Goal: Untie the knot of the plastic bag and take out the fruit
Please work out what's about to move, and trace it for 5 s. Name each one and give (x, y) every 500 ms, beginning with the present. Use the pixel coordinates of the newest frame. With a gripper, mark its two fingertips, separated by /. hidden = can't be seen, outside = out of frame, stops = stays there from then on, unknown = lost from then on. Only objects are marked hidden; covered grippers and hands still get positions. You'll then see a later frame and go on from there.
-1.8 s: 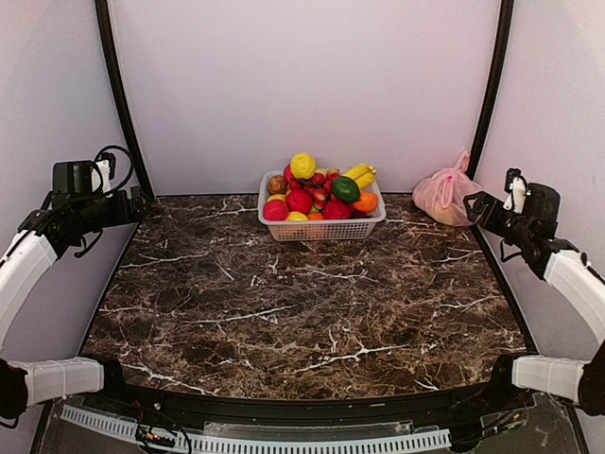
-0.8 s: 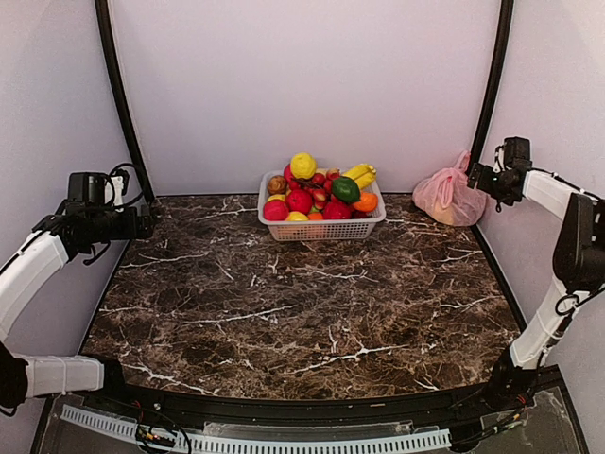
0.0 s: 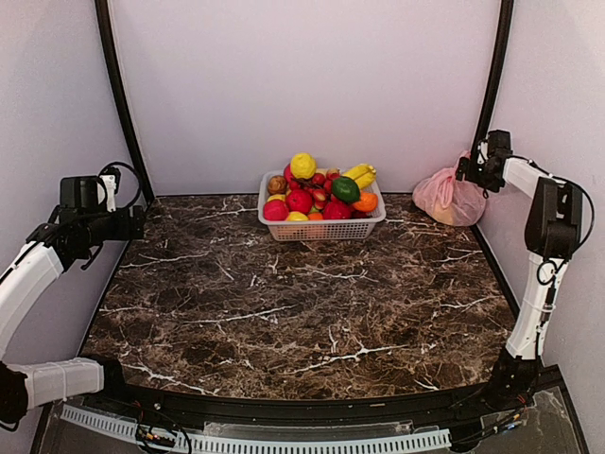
pink plastic bag of fruit: (449, 196) (448, 196) (447, 198) (449, 192) (451, 183) (445, 181) (423, 196) (377, 235) (323, 304) (307, 322) (304, 323)
robot's left gripper: (109, 216)/(144, 216) (106, 216)/(142, 216) (106, 217)/(143, 220) (105, 218)/(141, 220) (103, 215)/(139, 216) (109, 211)/(145, 212) (130, 211)/(160, 213) (173, 224)/(201, 232) (163, 214)/(194, 221) (161, 214)/(192, 220) (168, 219)/(197, 224)
robot's right gripper: (456, 173)/(482, 182) (448, 173)/(473, 179) (437, 179)/(459, 185) (442, 183)/(445, 184) (455, 160)/(456, 160) (455, 155)/(455, 155) (440, 163)/(441, 163) (397, 196)/(398, 196) (329, 270)/(329, 270) (304, 298)/(305, 297) (292, 296)/(313, 271)

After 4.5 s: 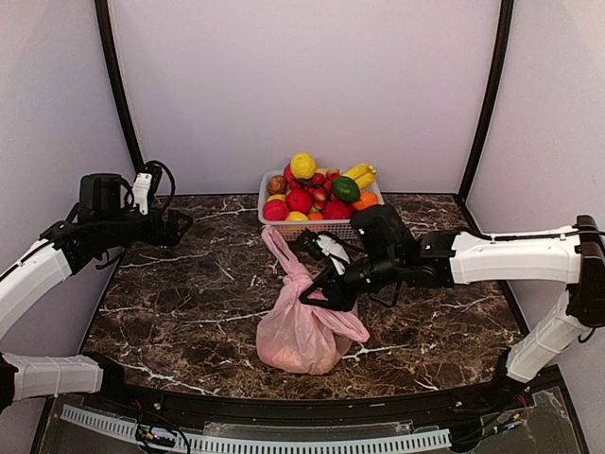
robot's left gripper: (161, 214)/(192, 220) (170, 221)/(199, 225) (204, 278)/(229, 279) (231, 317)/(257, 319) (260, 320)/(274, 322) (284, 306)/(284, 306) (267, 284)/(284, 285) (262, 277)/(281, 281) (274, 298)/(289, 301) (282, 297)/(292, 298) (286, 294)/(289, 294)
robot's right gripper: (300, 301)/(304, 295) (293, 292)/(314, 268) (311, 263)/(338, 252) (319, 283)/(344, 278) (325, 299)/(345, 297) (334, 315)/(353, 314) (333, 302)/(358, 298) (323, 275)/(345, 268) (311, 284)/(324, 280) (307, 285)/(315, 282) (308, 280)/(309, 280)

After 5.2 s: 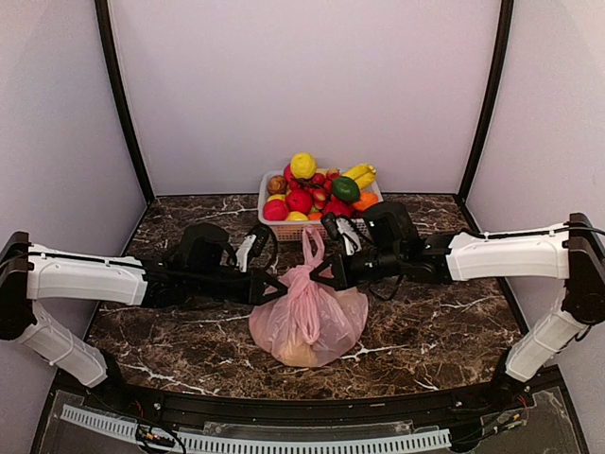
robot's left gripper: (284, 290)/(286, 291) (279, 287)/(292, 288) (278, 295)/(295, 297) (284, 298)/(291, 298) (287, 297)/(288, 297) (283, 290)/(284, 290) (276, 286)/(288, 287) (262, 262)/(287, 266) (268, 273)/(295, 277) (285, 270)/(308, 273) (296, 270)/(311, 272)
robot's right gripper: (311, 277)/(311, 277) (316, 270)/(316, 270) (307, 274)/(319, 271) (299, 276)/(314, 272) (305, 275)/(307, 275) (317, 267)/(317, 267) (316, 263)/(322, 261) (308, 259)/(338, 251) (301, 266)/(329, 258) (313, 269)/(328, 265) (319, 266)/(319, 266)

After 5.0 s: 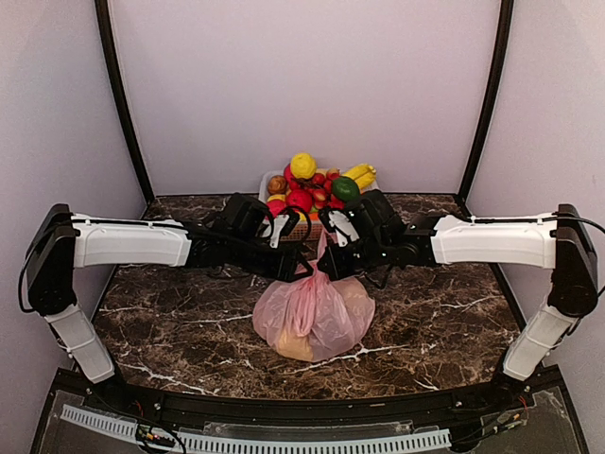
robot's left gripper: (296, 270)/(311, 272) (303, 270)/(304, 270) (302, 247)/(303, 247) (295, 270)/(295, 270) (294, 281)/(294, 281) (295, 282)/(295, 282) (293, 284)/(294, 284) (287, 276)/(300, 279) (291, 277)/(305, 281) (300, 286)/(302, 287) (301, 285)/(302, 285)
robot's right gripper: (319, 266)/(319, 266) (321, 265)/(321, 265) (323, 244)/(323, 244) (321, 262)/(321, 262) (314, 271)/(327, 268) (302, 261)/(324, 255) (309, 268)/(315, 266) (312, 268)/(312, 268) (313, 267)/(313, 267) (310, 266)/(318, 263) (302, 261)/(316, 252)

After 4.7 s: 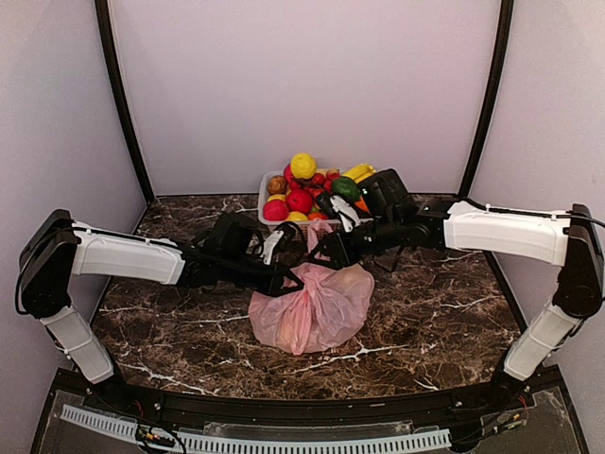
robot's left gripper: (301, 286)/(302, 286) (301, 285)/(302, 285) (301, 284)/(302, 284) (301, 285)/(302, 285) (301, 284)/(301, 284) (299, 277)/(299, 277) (292, 273)/(292, 273) (281, 271)/(282, 271) (262, 256)/(279, 260) (296, 247)/(315, 258) (304, 265)/(314, 273)
robot's right gripper: (309, 260)/(322, 254) (301, 269)/(315, 257) (299, 284)/(313, 271) (305, 280)/(312, 275) (311, 276)/(311, 276) (319, 265)/(319, 265) (330, 260)/(330, 260) (338, 257)/(338, 257) stops

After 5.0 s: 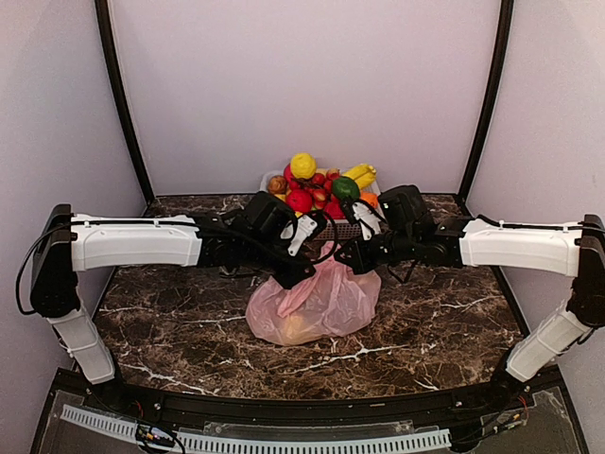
robot's left gripper: (305, 266)/(312, 272) (309, 267)/(309, 268) (301, 262)/(301, 262) (292, 262)/(293, 262) (294, 270)/(295, 271) (294, 270)/(295, 270) (294, 269)/(294, 270) (293, 267)/(294, 268) (290, 267)/(291, 268) (289, 272)/(289, 273) (289, 273)/(289, 274)
robot's right gripper: (335, 256)/(336, 256) (337, 255)/(337, 255) (341, 254)/(341, 254) (340, 254)/(342, 254) (324, 243)/(339, 237) (315, 258)/(324, 252) (321, 255)/(321, 255) (337, 244)/(337, 244) (347, 243)/(347, 243) (319, 226)/(336, 218) (305, 251)/(316, 243)

